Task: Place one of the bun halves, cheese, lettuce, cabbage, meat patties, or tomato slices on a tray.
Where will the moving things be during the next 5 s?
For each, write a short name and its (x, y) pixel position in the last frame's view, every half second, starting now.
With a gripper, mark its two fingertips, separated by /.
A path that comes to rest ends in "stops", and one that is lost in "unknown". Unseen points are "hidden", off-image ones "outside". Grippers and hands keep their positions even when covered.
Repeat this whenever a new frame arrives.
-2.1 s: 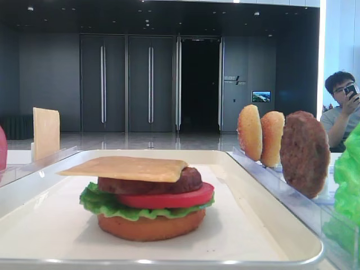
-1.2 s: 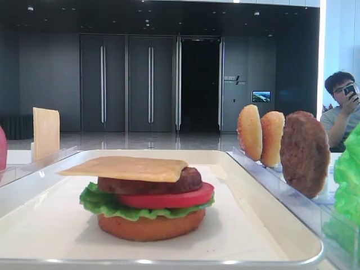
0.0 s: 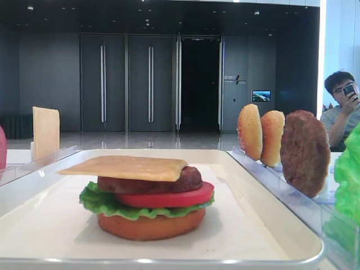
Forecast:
robot's right gripper: outside (305, 42)/(333, 44) (252, 33)/(281, 38) (237, 75)/(265, 81) (236, 92)/(263, 98) (238, 101)/(265, 107) (236, 110)/(262, 115) (232, 118)/(259, 125) (240, 121)/(256, 125) (242, 123)/(257, 126) (245, 124)/(259, 127)

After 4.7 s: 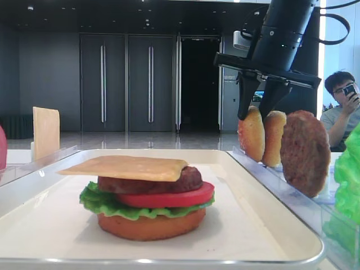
sesame top bun half: (251, 134) (255, 128) (265, 76) hidden hidden hidden hidden hidden (127, 72) (137, 104) (143, 122)
robot's right gripper: (243, 123)/(258, 126) (244, 115)/(258, 117) (249, 56)/(264, 60) outside outside outside outside outside (141, 41)/(153, 74) (149, 67)/(162, 95) (153, 84)/(166, 110)

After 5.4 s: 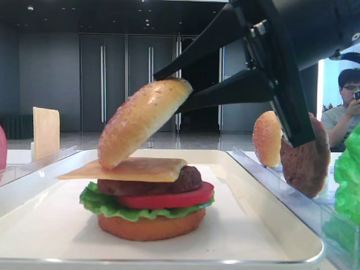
sesame top bun half: (143, 122) (144, 125) (150, 132) (159, 142) (160, 149) stops
robot's right gripper: (153, 85)/(166, 111) (155, 89)/(168, 114) (162, 100)/(183, 134) (164, 103)/(193, 144) (186, 62)/(216, 99) (286, 59)/(322, 82) outside stops

